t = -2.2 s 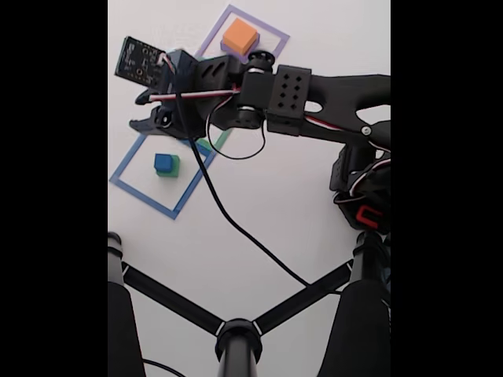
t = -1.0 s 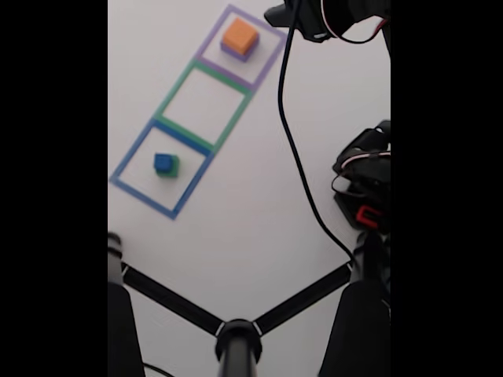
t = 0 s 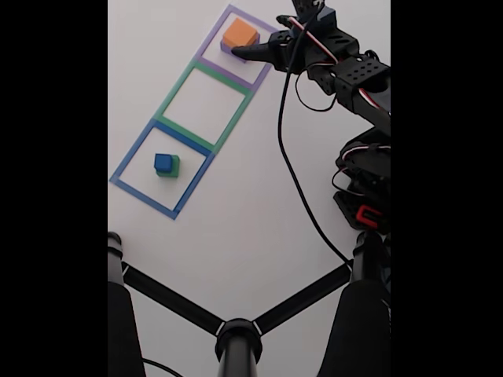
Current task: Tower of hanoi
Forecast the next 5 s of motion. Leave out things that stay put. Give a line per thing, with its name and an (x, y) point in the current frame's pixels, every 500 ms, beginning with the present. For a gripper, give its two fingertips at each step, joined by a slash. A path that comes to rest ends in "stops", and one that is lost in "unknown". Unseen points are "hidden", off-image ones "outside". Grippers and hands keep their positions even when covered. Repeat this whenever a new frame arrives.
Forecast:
orange cube: (240, 37) (240, 37) (240, 37) (240, 36) (241, 33) (239, 26) (237, 20) (240, 39) (239, 61) (219, 89) (212, 94)
black robot gripper: (277, 19)/(232, 51) (264, 23)/(222, 55) (255, 25)/(216, 55) (252, 23)/(220, 46) (250, 22)/(226, 39) (247, 15)/(225, 32) (242, 7)/(224, 27) (248, 29)/(228, 49) (248, 51)/(227, 73) (226, 74)/(208, 100) (219, 81)/(202, 106)

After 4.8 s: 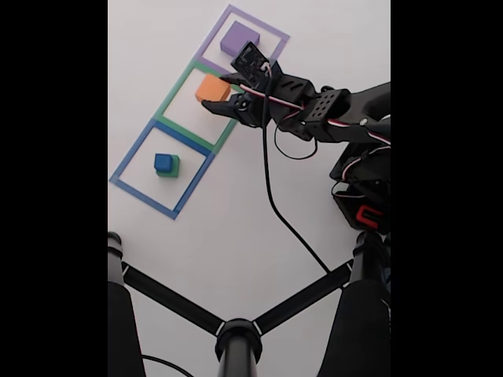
orange cube: (213, 91) (211, 100) (210, 105) stops
black robot gripper: (220, 77)/(202, 102) (218, 86)/(201, 111) (216, 92)/(199, 118) (212, 89)/(194, 118) (204, 72)/(188, 97) (236, 62)/(228, 76) (255, 75)/(249, 88) (254, 94)/(245, 119) (229, 110)/(220, 148) (189, 124)/(180, 174) (177, 130)/(169, 180)

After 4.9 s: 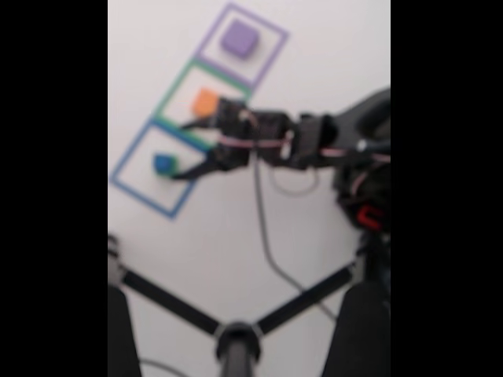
small blue cube: (163, 163) (163, 163) (163, 163) (163, 163) (163, 162) (163, 162) (156, 131) (197, 61) (261, 14) (254, 26) (247, 28)
black robot gripper: (180, 127)/(171, 177) (163, 139)/(159, 188) (157, 146)/(153, 193) (157, 147)/(152, 185) (160, 152)/(156, 174) (160, 152)/(156, 172) (158, 120)/(150, 142) (203, 53)/(192, 77) (267, 9)/(251, 31) (260, 20)/(244, 38) (253, 22)/(237, 37)

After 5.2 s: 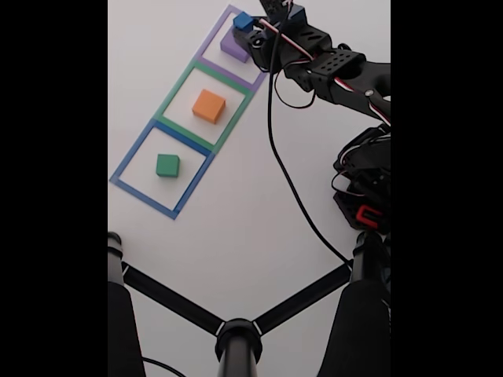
small blue cube: (244, 23) (246, 28) (247, 31) (246, 33) (246, 35) (246, 35) (246, 35) hidden (246, 35) stops
black robot gripper: (251, 18)/(233, 31) (253, 23)/(236, 35) (253, 19)/(237, 30) (252, 12)/(237, 22) (251, 5)/(237, 15) (271, 24)/(263, 38) (255, 65)/(251, 79) (246, 95)/(237, 124) (217, 120)/(207, 172) (190, 131)/(184, 188) (181, 141)/(177, 197)

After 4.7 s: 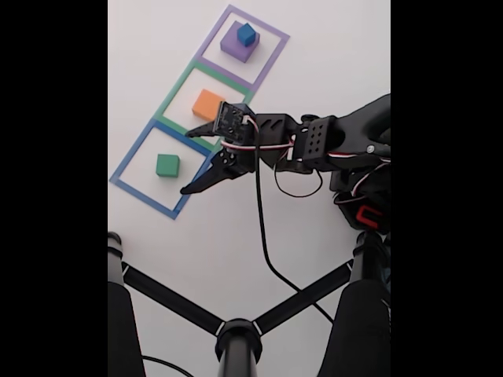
green cube: (167, 166) (167, 166) (167, 166) (167, 166) (167, 164) (165, 161) (150, 145) (211, 93) (218, 84) (224, 76) (216, 82)
black robot gripper: (186, 135)/(181, 192) (178, 145)/(175, 200) (169, 150)/(167, 204) (166, 152)/(162, 197) (163, 151)/(159, 181) (160, 149)/(155, 173) (144, 131)/(139, 159) (214, 77)/(201, 111) (221, 69)/(206, 99) (228, 61)/(210, 86) (220, 68)/(202, 90)

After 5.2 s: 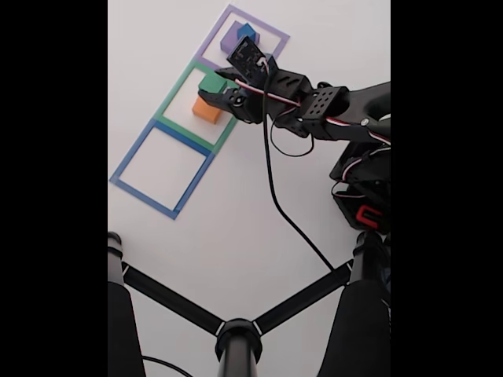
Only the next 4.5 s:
green cube: (212, 85) (208, 91) (209, 96) (209, 98) stops
black robot gripper: (215, 71)/(198, 92) (210, 78)/(194, 100) (211, 82)/(195, 104) (208, 81)/(190, 107) (203, 78)/(184, 109) (230, 42)/(219, 59) (278, 18)/(267, 35) (283, 18)/(264, 39) (271, 22)/(244, 46) (262, 26)/(227, 51)

